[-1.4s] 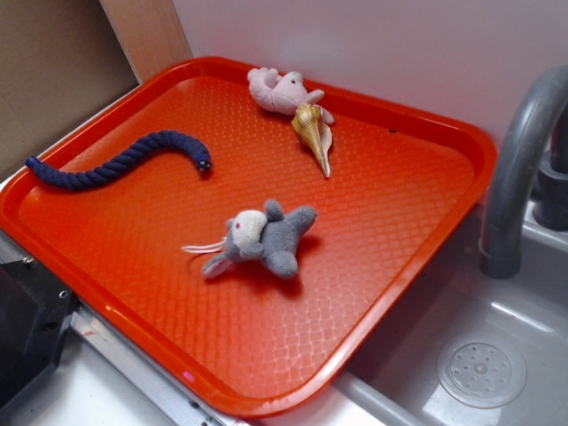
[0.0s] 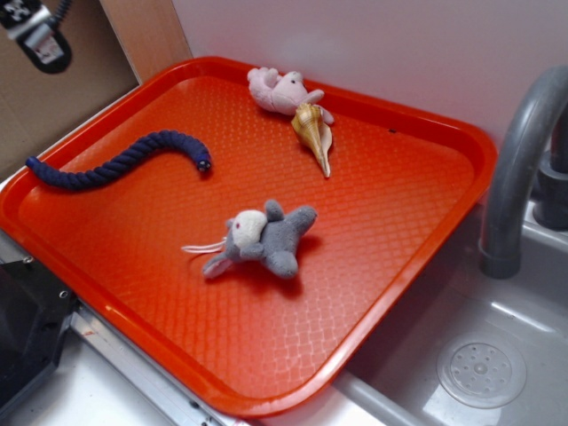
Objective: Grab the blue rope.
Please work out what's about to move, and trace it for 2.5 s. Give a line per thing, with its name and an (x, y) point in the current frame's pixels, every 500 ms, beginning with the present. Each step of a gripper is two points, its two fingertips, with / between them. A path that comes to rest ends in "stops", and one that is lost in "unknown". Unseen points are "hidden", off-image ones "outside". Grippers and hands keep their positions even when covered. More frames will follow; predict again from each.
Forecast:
robot's right gripper: (55, 25)/(73, 48) (94, 52)/(119, 77) (110, 91)/(135, 116) (131, 127)/(152, 151) (140, 143)/(158, 165) (145, 148)/(154, 159)

